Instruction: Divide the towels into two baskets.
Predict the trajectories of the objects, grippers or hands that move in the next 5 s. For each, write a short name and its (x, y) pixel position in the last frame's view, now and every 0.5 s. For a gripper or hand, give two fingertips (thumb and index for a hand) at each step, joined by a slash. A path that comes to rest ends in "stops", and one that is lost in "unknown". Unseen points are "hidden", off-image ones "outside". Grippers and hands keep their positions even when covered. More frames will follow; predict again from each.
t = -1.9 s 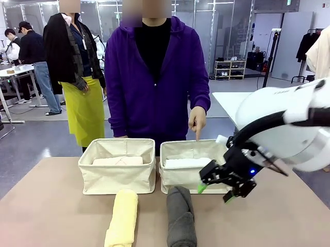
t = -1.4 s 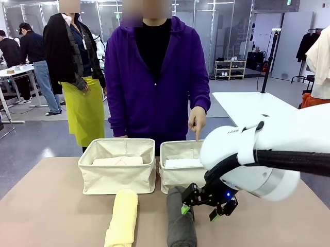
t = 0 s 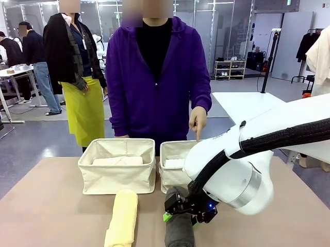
dark gray rolled towel: (179, 219) (178, 219) (179, 219) (197, 216) (206, 211) (211, 198) (208, 153) (199, 139) (196, 143) (197, 150) (198, 157)
hand on the right: (191, 128)/(197, 142) (191, 128)/(198, 142) (190, 129)/(197, 142) (191, 129)/(197, 142) (191, 129)/(199, 142) (191, 128)/(199, 142) (191, 127)/(199, 139) (190, 127)/(198, 138) (189, 132)/(196, 142) (188, 141)/(193, 150) (186, 145)/(191, 154)
robot's right gripper: (188, 228)/(164, 221) (183, 230)/(169, 226) (181, 229)/(172, 226) (199, 228)/(191, 230) (213, 220)/(206, 225) (219, 205)/(215, 212) (214, 149)/(214, 156) (207, 137)/(207, 143) (202, 141)/(203, 146) (200, 140)/(203, 152) (199, 137)/(203, 151)

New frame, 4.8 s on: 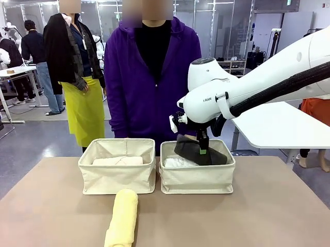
dark gray rolled towel: (200, 154) (195, 163) stops
hand on the right: (186, 145)/(191, 154) (186, 146)/(191, 155) (186, 146)/(191, 155) (186, 146)/(190, 154) (186, 146)/(191, 154) (187, 146)/(192, 154) (188, 145)/(193, 154) (190, 138)/(194, 146) (191, 125)/(193, 134) (194, 130)/(200, 142) (193, 129)/(200, 142)
hand on the left: (128, 148)/(124, 156) (128, 147)/(124, 156) (128, 147)/(124, 156) (129, 147)/(125, 156) (129, 147)/(125, 156) (130, 147)/(126, 156) (132, 148)/(128, 156) (137, 148)/(133, 156) (143, 147)/(139, 156) stops
robot's right gripper: (200, 138)/(203, 152) (199, 136)/(203, 151) (199, 137)/(202, 151) (200, 137)/(203, 151) (215, 128)/(216, 141) (274, 156)/(271, 160) outside outside stops

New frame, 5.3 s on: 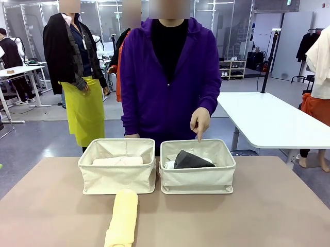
hand on the right: (192, 130)/(199, 143) (187, 128)/(195, 141) stops
hand on the left: (139, 145)/(135, 153) (132, 145)/(128, 153) (130, 145)/(126, 153) (129, 145)/(125, 153) (129, 145)/(125, 153) stops
robot's left gripper: outside (24, 175)/(7, 182) (49, 186)/(27, 183) (70, 185)/(46, 182) (67, 185)/(44, 182) (94, 186)/(67, 186) (116, 203)/(86, 205) (132, 210)/(103, 213) (137, 218)/(109, 222) (137, 224)/(111, 226) (135, 226)/(122, 227)

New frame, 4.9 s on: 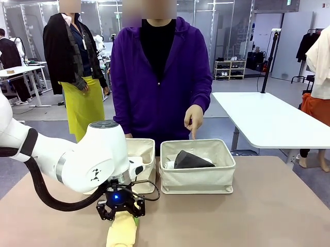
yellow rolled towel: (124, 221) (124, 211) (123, 196) (123, 182) (143, 165) (188, 128) (198, 132) (195, 139) (191, 153) stops
hand on the right: (186, 127)/(194, 139) (185, 126)/(193, 139) (184, 126)/(192, 139) (184, 126)/(191, 139) (183, 126)/(191, 139) (183, 126)/(191, 139) (182, 127)/(190, 140) (181, 131)/(188, 142) (190, 138)/(195, 147) (189, 141)/(194, 150) (189, 143)/(193, 152)
robot's left gripper: (136, 226)/(120, 227) (135, 223)/(123, 224) (134, 198)/(123, 195) (132, 191)/(122, 187) (144, 172)/(136, 165) (182, 136)/(181, 128) (196, 139)/(195, 132) (193, 148)/(191, 134) (196, 148)/(194, 132) stops

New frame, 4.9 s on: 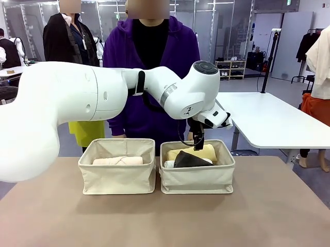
robot's left gripper: (197, 148)/(194, 131) (197, 148)/(194, 131) (196, 137)/(189, 121) (164, 128)/(150, 120) (105, 117)/(90, 119) (53, 126)/(40, 133) (35, 125)/(27, 137) (25, 137)/(16, 150) (10, 149)/outside stops

